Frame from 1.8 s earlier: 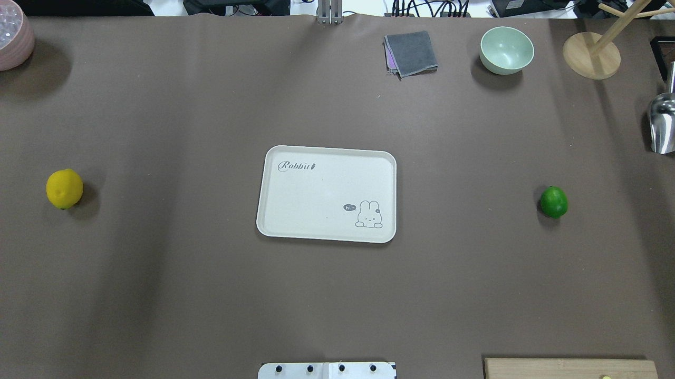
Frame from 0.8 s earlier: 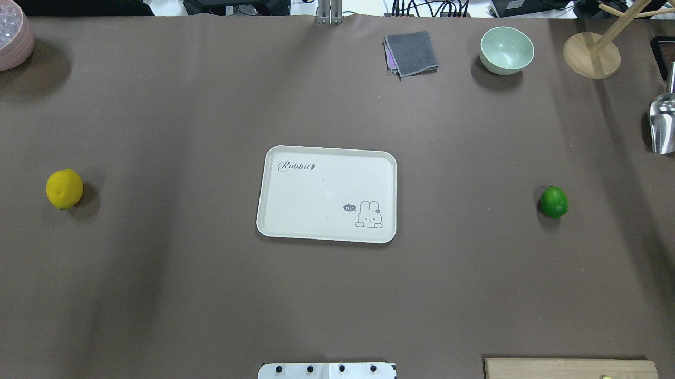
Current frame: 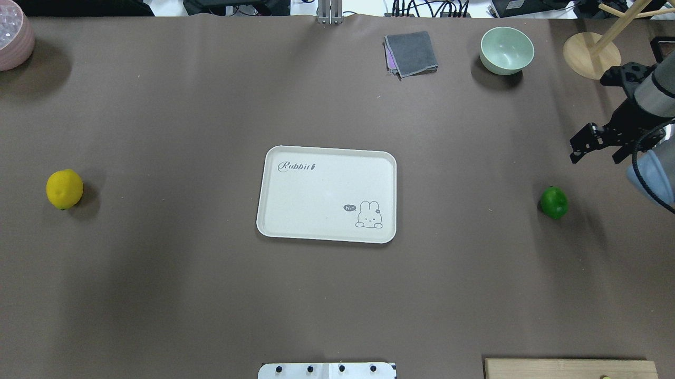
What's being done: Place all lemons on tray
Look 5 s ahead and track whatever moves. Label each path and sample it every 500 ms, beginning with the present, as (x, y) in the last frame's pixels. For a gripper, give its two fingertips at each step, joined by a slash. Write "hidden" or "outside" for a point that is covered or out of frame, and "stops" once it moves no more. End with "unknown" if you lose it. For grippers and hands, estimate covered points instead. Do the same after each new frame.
yellow lemon: (64, 188) (64, 188) (64, 188) (64, 188) (64, 188) (64, 188) (64, 188) (64, 188) (66, 189) (74, 181) (109, 141)
green lime: (554, 202) (554, 202) (554, 202) (555, 202) (557, 203) (551, 200) (537, 191) (517, 176) (483, 171) (434, 186) (402, 192)
robot's left gripper: outside outside/(24, 156) (14, 179)/(57, 173) (11, 189)/(52, 183) (23, 183)/(63, 175) (35, 185)/(75, 178) (36, 186)/(75, 180) (43, 188)/(78, 182) (51, 190)/(79, 185) (57, 184)/(86, 178) (93, 141)/(125, 135)
robot's right gripper: (575, 160)/(615, 160) (548, 180)/(586, 178) (539, 194)/(576, 191) (538, 201)/(572, 198) (541, 206)/(565, 204) (538, 205)/(559, 204) (524, 194)/(544, 192) (505, 180)/(525, 178) (470, 172)/(491, 170) (421, 187)/(443, 186) (388, 195)/(411, 195)

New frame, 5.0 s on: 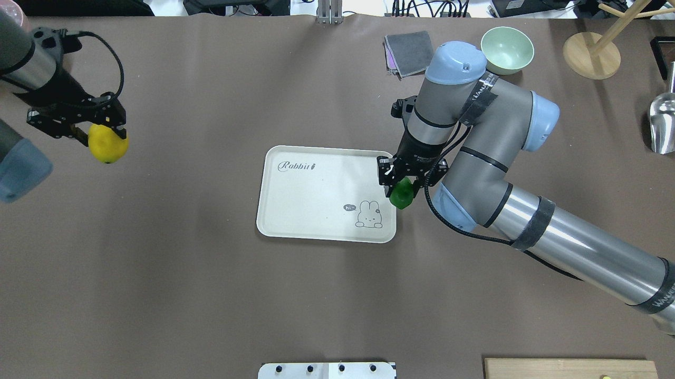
yellow lemon: (108, 141) (174, 122) (223, 162) (271, 208) (284, 219) stops
green lime: (402, 193) (388, 183) (380, 183) (372, 184) stops
robot's left gripper: (91, 142)/(123, 136) (157, 121)/(191, 115) (227, 172)/(260, 167) (263, 214)/(294, 209) (270, 219)/(298, 215) (268, 211)/(300, 207) (243, 169)/(283, 163) (188, 132)/(229, 127) (91, 118)/(134, 116) (12, 133)/(56, 128) outside/(2, 169)
robot's right gripper: (389, 195)/(411, 195) (375, 185)/(398, 186) (362, 183)/(383, 183) (361, 176)/(396, 176) (384, 150)/(421, 153) (416, 135)/(452, 140) (465, 120)/(501, 124) (525, 117)/(562, 120) (591, 137)/(629, 138) (670, 149)/outside outside

